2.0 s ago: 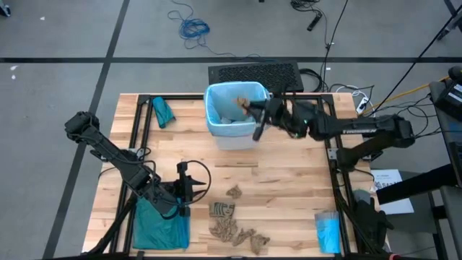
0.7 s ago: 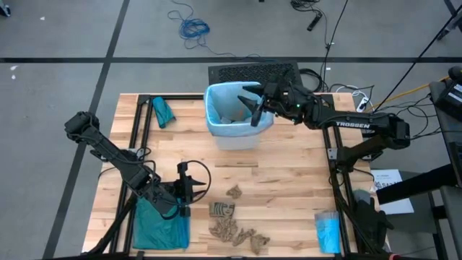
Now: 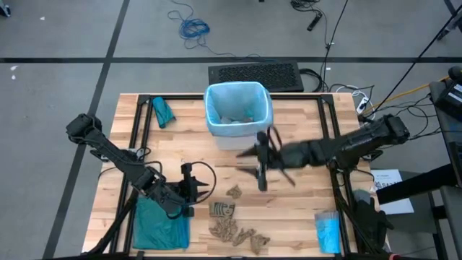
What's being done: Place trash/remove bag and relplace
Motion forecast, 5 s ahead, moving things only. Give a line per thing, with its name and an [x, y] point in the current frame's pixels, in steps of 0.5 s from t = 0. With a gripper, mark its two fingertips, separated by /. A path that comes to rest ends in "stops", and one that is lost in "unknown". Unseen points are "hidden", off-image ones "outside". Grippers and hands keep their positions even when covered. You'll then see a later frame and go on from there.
small brown paper wad: [234, 192] [234, 192] [234, 192] [234, 192] [234, 188] [235, 169] [235, 150] hidden hidden hidden hidden
robot's left gripper: [209, 185]/[209, 191] [213, 193]/[213, 198] [217, 192]/[217, 197] [220, 191]/[220, 196] [218, 192]/[218, 197] [212, 194]/[212, 199] stops
robot's right gripper: [236, 168]/[236, 158] [237, 196]/[239, 187] [237, 201]/[240, 193] [235, 197]/[238, 189] [235, 194]/[236, 190] [230, 190]/[230, 190] [239, 150]/[239, 150] [241, 105]/[241, 105] [238, 107]/[241, 101] [235, 134]/[237, 126] [249, 194]/[249, 187]

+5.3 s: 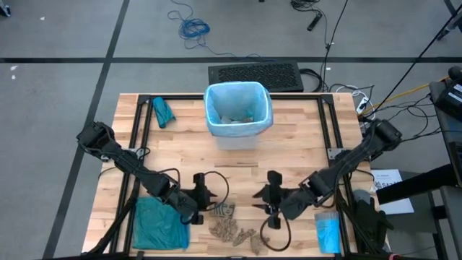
large crumpled brown paper: [224, 229] [225, 229] [225, 230] [226, 230] [227, 231] [228, 232] [229, 231] [235, 222] [240, 215] [238, 202] [233, 166]
twisted brown paper strip: [243, 236] [243, 236] [243, 236] [244, 236] [244, 237] [245, 237] [245, 237] [255, 229] [259, 226] stops
robot's left gripper: [217, 197]/[217, 202] [215, 224]/[214, 229] [219, 218]/[218, 223] [217, 220]/[217, 225] [220, 231]/[219, 237] [225, 226]/[221, 237] [224, 227]/[218, 237] [232, 221]/[231, 223] [235, 221]/[235, 221] [230, 204]/[230, 204] [223, 172]/[223, 172]
robot's right gripper: [252, 205]/[253, 198] [251, 205]/[252, 198] [251, 202]/[251, 195] [250, 198]/[251, 191] [249, 197]/[250, 190] [249, 197]/[250, 190] [249, 196]/[250, 189] [248, 194]/[249, 187] [248, 194]/[249, 187] [251, 192]/[252, 186] [254, 191]/[256, 184]

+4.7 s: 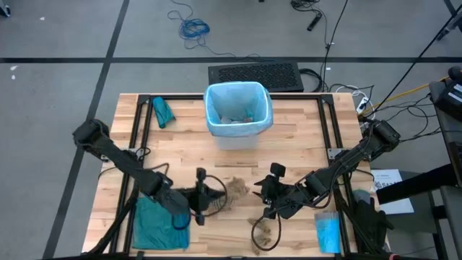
large crumpled brown paper: [234, 192] [232, 148] [231, 110] [235, 100] [238, 105] [237, 115] stops
twisted brown paper strip: [259, 225] [259, 225] [259, 225] [259, 225] [259, 225] [259, 225] [259, 225] [259, 225] [258, 225] [255, 215] [250, 191]
robot's left gripper: [226, 193]/[226, 193] [221, 151]/[221, 151] [220, 110]/[220, 110] [224, 94]/[224, 94] [228, 100]/[229, 102] [227, 118]/[228, 120] [217, 172]/[216, 174] [210, 199]/[209, 202] [207, 205]/[206, 208] [204, 207]/[204, 210] [202, 210]/[201, 212]
robot's right gripper: [253, 191]/[254, 185] [255, 193]/[256, 186] [249, 199]/[251, 193] [247, 201]/[249, 194] [247, 202]/[249, 195] [251, 207]/[252, 200] [259, 224]/[259, 217] [261, 229]/[262, 219] [258, 227]/[260, 219] [256, 220]/[256, 219] [249, 192]/[249, 192]

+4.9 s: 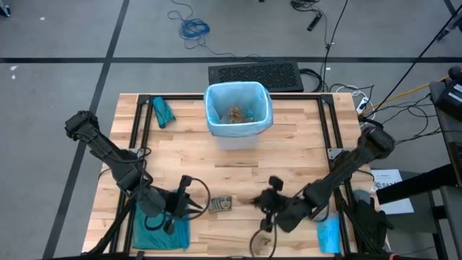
twisted brown paper strip: [252, 202] [243, 147] [240, 108] [238, 106] [237, 112] stops
crumpled brown paper ball: [259, 243] [259, 243] [259, 243] [259, 243] [259, 243] [259, 243] [259, 243] [259, 243] [259, 243] [259, 243] [250, 230]
robot's left gripper: [202, 209]/[201, 212] [204, 212]/[203, 214] [208, 214]/[207, 217] [208, 214]/[208, 216] [208, 214]/[208, 216] [209, 212]/[208, 214] [212, 206]/[212, 208] stops
robot's right gripper: [250, 201]/[250, 200] [246, 145]/[246, 145] [243, 103]/[243, 103] [241, 100]/[242, 98] [240, 102]/[243, 96] [239, 154]/[239, 148] [254, 200]/[254, 195] [261, 231]/[261, 225] [264, 244]/[264, 233] [261, 248]/[261, 237] [251, 231]/[251, 230]

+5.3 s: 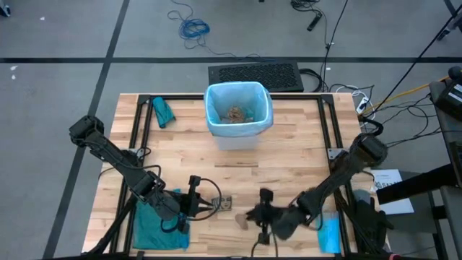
crumpled brown paper ball: [243, 220] [241, 152] [239, 109] [240, 101] [240, 102] [240, 102] [241, 102] [240, 104] [237, 101] [232, 104] [230, 117]
robot's right gripper: [243, 216]/[243, 216] [242, 145]/[242, 145] [241, 100]/[241, 100] [240, 100]/[243, 95] [240, 100]/[243, 94] [240, 99]/[243, 92] [243, 101]/[246, 96] [241, 101]/[244, 95] [241, 98]/[245, 93] [234, 94]/[236, 88] [232, 97]/[235, 91]

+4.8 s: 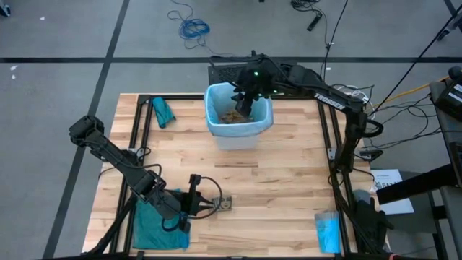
robot's left gripper: [214, 204]/[213, 207] [213, 204]/[213, 207] [214, 206]/[213, 209] [214, 209]/[213, 211] [209, 208]/[209, 210] [203, 205]/[202, 207] [213, 197]/[213, 199] [215, 204]/[214, 206] [215, 198]/[216, 204] [218, 214]/[218, 216] [220, 201]/[220, 203]
robot's right gripper: [232, 98]/[235, 92] [227, 118]/[229, 110] [225, 174]/[226, 166] [236, 185]/[238, 177] [241, 195]/[242, 188] [243, 195]/[244, 189] [242, 193]/[243, 187] [242, 192]/[243, 186] [241, 190]/[243, 184] stops

